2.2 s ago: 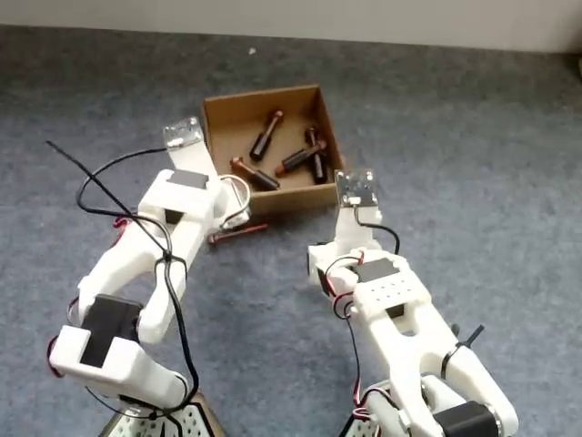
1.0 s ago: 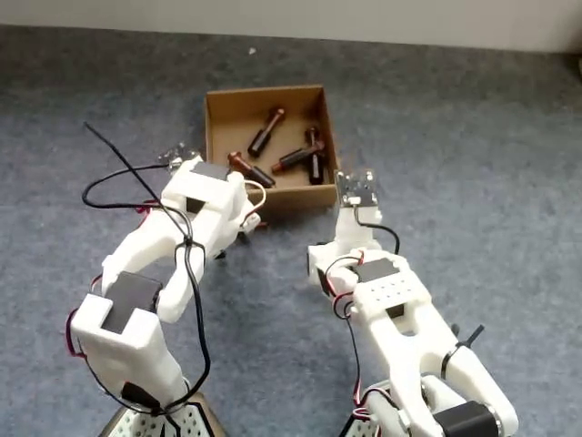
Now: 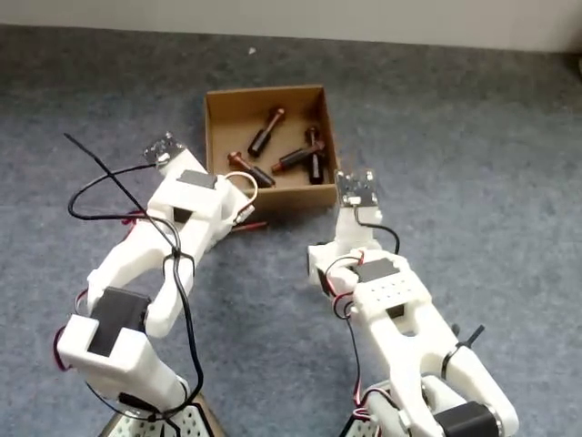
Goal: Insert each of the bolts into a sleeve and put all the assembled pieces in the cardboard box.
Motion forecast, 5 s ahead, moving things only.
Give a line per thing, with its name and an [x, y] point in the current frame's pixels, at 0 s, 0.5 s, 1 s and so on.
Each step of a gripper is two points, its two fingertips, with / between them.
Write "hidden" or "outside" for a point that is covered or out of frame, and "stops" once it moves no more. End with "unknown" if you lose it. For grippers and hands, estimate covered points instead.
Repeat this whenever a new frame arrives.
copper bolt: [236, 231] [225, 239] [214, 248] [206, 255] [207, 257] [201, 243] [199, 226] [215, 204] [233, 212] [242, 217] [241, 215]
black sleeve: hidden hidden hidden hidden hidden hidden [324, 255] [310, 253] [290, 250] [273, 255] [271, 255]
left gripper: [225, 223]/[204, 243] [214, 231]/[192, 250] [203, 239]/[180, 257] [198, 247]/[173, 264] [210, 249]/[187, 265] [203, 235]/[187, 245] [201, 219]/[192, 223] [220, 196]/[207, 201] [239, 202]/[222, 206] [249, 208]/[230, 210] [248, 206]/[228, 207]
right gripper: [326, 264]/[339, 260] [326, 264]/[339, 260] [326, 264]/[339, 260] [326, 264]/[339, 260] [325, 263]/[339, 260] [322, 261]/[336, 257] [316, 258]/[332, 253] [298, 254]/[319, 246] [276, 250]/[298, 240] [259, 254]/[281, 241] [257, 255]/[278, 241]

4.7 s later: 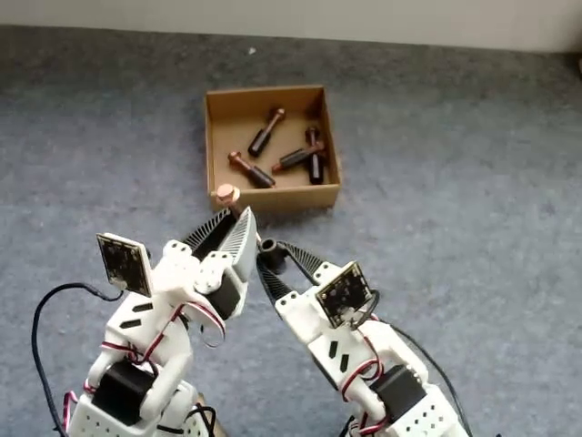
copper bolt: [242, 217] [240, 214] [246, 219] [252, 224] [257, 232] [265, 244] [300, 239] [317, 212] [297, 155] [271, 129] [252, 145]
black sleeve: [272, 255] [271, 256] [271, 256] [271, 257] [271, 258] [277, 256] [305, 245] [317, 215] [297, 158] [273, 130] [260, 140]
left gripper: [249, 207]/[229, 208] [247, 205]/[227, 207] [254, 211]/[234, 212] [260, 217]/[240, 217] [266, 224]/[245, 224] [263, 235]/[237, 235] [233, 238]/[220, 238] [209, 247]/[203, 247] [200, 256]/[194, 257] stops
right gripper: [257, 255]/[279, 241] [256, 256]/[277, 241] [256, 257]/[276, 241] [256, 259]/[274, 241] [256, 261]/[273, 241] [261, 258]/[280, 240] [291, 243]/[313, 233] [303, 212]/[328, 208] [284, 160]/[308, 155] [279, 137]/[301, 132] [308, 156]/[333, 150]

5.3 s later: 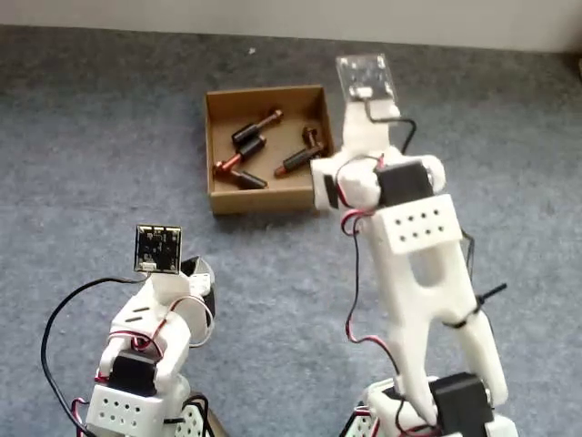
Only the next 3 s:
left gripper: [201, 258]/[195, 259] [201, 258]/[195, 259] [201, 258]/[195, 259] [185, 277]/[178, 278] [168, 296]/[161, 296] [159, 304]/[151, 304] [153, 303]/[146, 304]
right gripper: [326, 167]/[353, 161] [348, 222]/[370, 218] [371, 278]/[387, 276] [368, 288]/[383, 287] [364, 299]/[379, 298] [363, 303]/[377, 302] [363, 303]/[377, 302]

